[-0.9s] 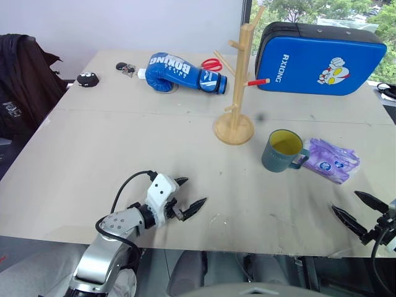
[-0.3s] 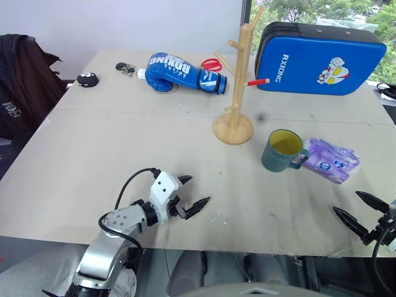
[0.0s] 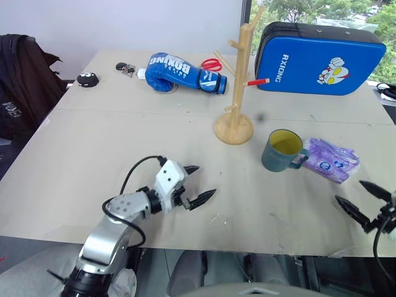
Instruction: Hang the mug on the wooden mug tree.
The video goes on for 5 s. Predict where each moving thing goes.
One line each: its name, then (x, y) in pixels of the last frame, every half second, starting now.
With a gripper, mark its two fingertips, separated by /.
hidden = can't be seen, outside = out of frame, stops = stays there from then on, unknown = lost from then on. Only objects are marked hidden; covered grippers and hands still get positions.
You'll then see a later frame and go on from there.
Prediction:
teal mug with yellow interior: (283, 150) (283, 150) (283, 150) (283, 150) (283, 150) (283, 150) (283, 150) (286, 146) (291, 129) (278, 105) (265, 98)
purple tissue pack: (331, 160) (331, 157) (354, 137) (366, 130) (363, 133) stops
left gripper: (199, 167)/(217, 189) (228, 151)/(242, 181) (247, 130)/(262, 165) (246, 121)/(262, 156) (235, 127)/(251, 158) (241, 127)/(254, 160) (242, 131)/(255, 165) (241, 130)/(255, 164) (234, 123)/(249, 155) (211, 94)/(237, 115) (203, 92)/(233, 111)
right gripper: (335, 196)/(359, 181) (329, 177)/(345, 167) (350, 148)/(359, 141) (358, 133)/(377, 123) (316, 157)/(340, 145) (293, 167)/(319, 163) (287, 158)/(310, 156) (295, 149)/(308, 146) (304, 127)/(308, 123) (289, 95)/(291, 90) (275, 84)/(275, 80)

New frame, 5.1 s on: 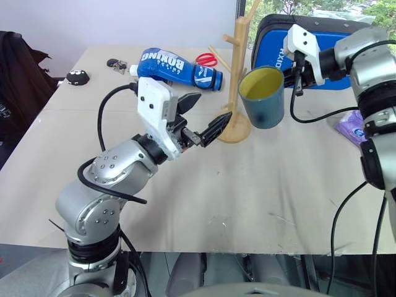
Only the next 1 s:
teal mug with yellow interior: (262, 97) (254, 102) (245, 105)
left gripper: (202, 93)/(232, 112) (203, 98)/(233, 116) (206, 103)/(236, 121)
right gripper: (273, 83)/(273, 78) (283, 83)/(287, 67) (298, 79)/(308, 50)

